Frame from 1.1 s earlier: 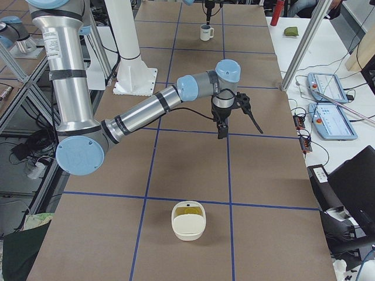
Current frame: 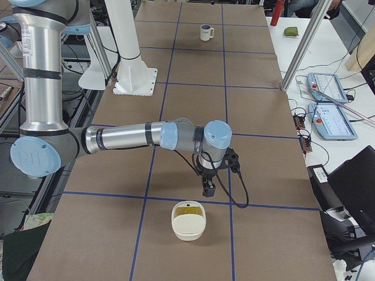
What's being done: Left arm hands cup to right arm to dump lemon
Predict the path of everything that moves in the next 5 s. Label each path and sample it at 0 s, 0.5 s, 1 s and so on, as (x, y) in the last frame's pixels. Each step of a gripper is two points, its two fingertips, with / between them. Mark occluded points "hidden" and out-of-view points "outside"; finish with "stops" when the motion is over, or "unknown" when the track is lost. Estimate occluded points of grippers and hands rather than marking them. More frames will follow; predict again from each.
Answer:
robot's left gripper: (210, 6)/(209, 11) (209, 7)/(208, 13) (209, 2)/(208, 8) outside/(206, 5) stops
robot's right gripper: (200, 174)/(205, 194) (201, 175)/(206, 196) (203, 175)/(207, 195) (205, 179)/(209, 199) (206, 177)/(209, 198) (210, 173)/(212, 194) stops

